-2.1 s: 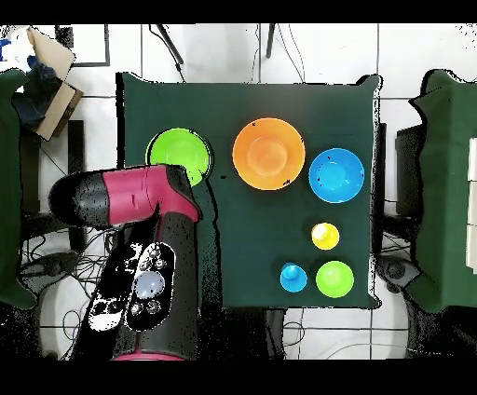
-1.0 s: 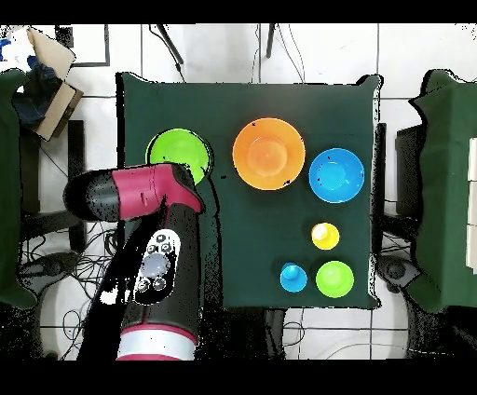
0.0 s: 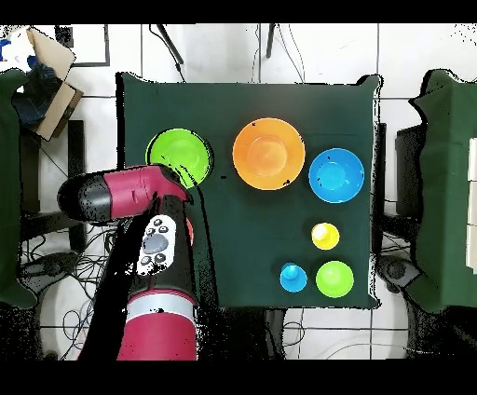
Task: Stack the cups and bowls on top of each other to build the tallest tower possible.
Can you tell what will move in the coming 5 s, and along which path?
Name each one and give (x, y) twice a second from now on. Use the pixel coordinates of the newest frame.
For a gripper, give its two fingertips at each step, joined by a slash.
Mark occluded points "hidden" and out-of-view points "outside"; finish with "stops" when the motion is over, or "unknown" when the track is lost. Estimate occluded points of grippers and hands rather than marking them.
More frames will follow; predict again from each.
gripper: (139, 192)/(152, 200) (135, 198)/(148, 205) (133, 212)/(145, 218) (137, 223)/(149, 229) (143, 226)/(154, 232) (145, 224)/(156, 229) (145, 224)/(156, 229) (143, 223)/(154, 229) (138, 220)/(150, 226) (137, 221)/(149, 227) (134, 225)/(146, 231)

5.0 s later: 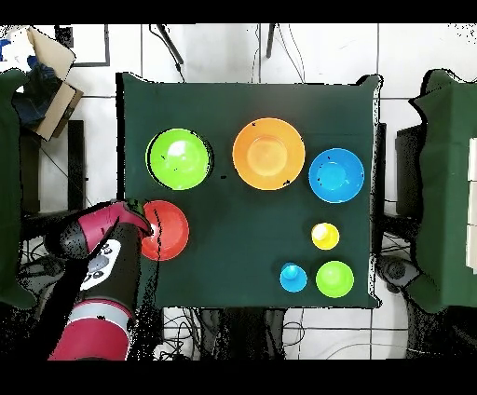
red bowl: (160, 230) (153, 227) (149, 227) (148, 230) (147, 233) (147, 230) (147, 230) (147, 230) (147, 230) (147, 230) (151, 231)
gripper: (134, 225)/(146, 231) (132, 228)/(144, 233) (132, 229)/(144, 235) (128, 227)/(140, 232) (122, 222)/(135, 227) (118, 220)/(131, 226) (114, 221)/(127, 226) (110, 219)/(123, 225) (111, 222)/(123, 228) (114, 229)/(126, 234) (121, 230)/(133, 235)

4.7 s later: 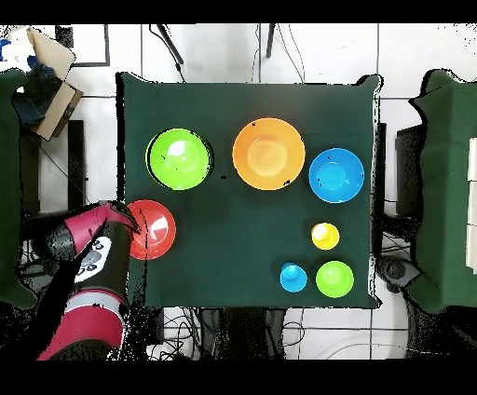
red bowl: (147, 230) (153, 233) (157, 234) (158, 231) (165, 230) (171, 235) (173, 215) (176, 182) (178, 158) (178, 162) (175, 163)
gripper: (117, 230)/(129, 235) (126, 230)/(132, 232) (132, 225)/(134, 226) (128, 218)/(128, 218) (136, 216)/(136, 216) (145, 219)/(145, 219) (143, 195)/(143, 195) (146, 150)/(146, 150) (150, 135)/(150, 135) (151, 141)/(151, 141) (148, 142)/(148, 142)

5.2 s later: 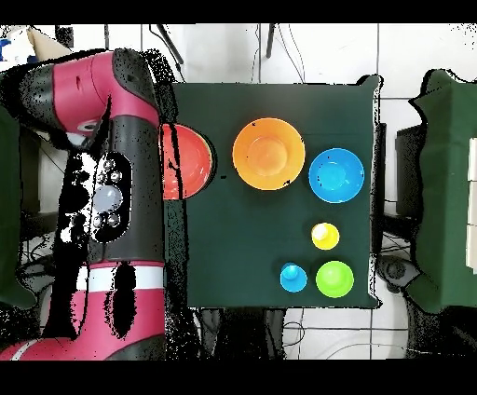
red bowl: (174, 161) (171, 154) (172, 154) (177, 155) (179, 155) (179, 155) (178, 155) (177, 156) (176, 155) (177, 152) (181, 147)
gripper: (146, 140)/(146, 140) (143, 132)/(143, 132) (148, 134)/(148, 134) (156, 136)/(156, 136) (156, 134)/(156, 134) (155, 134)/(155, 134) (155, 135)/(155, 135) (154, 135)/(154, 135) (153, 136)/(153, 136) (154, 129)/(154, 129) (158, 123)/(158, 123)

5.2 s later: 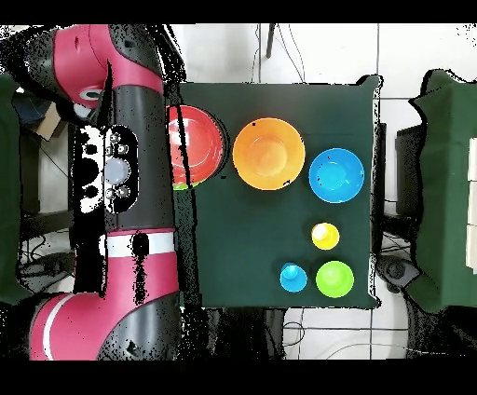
red bowl: (183, 145) (183, 145) (183, 146) (182, 146) (180, 142) (179, 140) (181, 143) (181, 147) (179, 149) (178, 151) (178, 154)
gripper: (159, 122)/(159, 122) (159, 122)/(159, 122) (160, 124)/(160, 124) (158, 123)/(158, 123) (157, 120)/(157, 120) (155, 118)/(155, 118) (158, 124)/(158, 124) (156, 128)/(156, 128) (155, 128)/(155, 128) (155, 131)/(155, 131) (155, 134)/(155, 134)

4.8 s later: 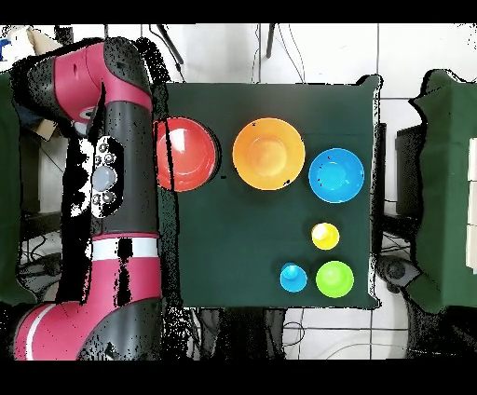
red bowl: (178, 154) (180, 156) (183, 163) (185, 174) (186, 179) (183, 177) (180, 177) (178, 177) (176, 176) (174, 170) (173, 169)
gripper: (155, 134)/(155, 134) (156, 136)/(156, 136) (160, 142)/(160, 142) (163, 155)/(163, 155) (164, 158)/(164, 158) (159, 157)/(159, 157) (156, 158)/(156, 158) (155, 158)/(155, 158) (152, 154)/(152, 154) (150, 151)/(150, 151) (149, 149)/(149, 149)

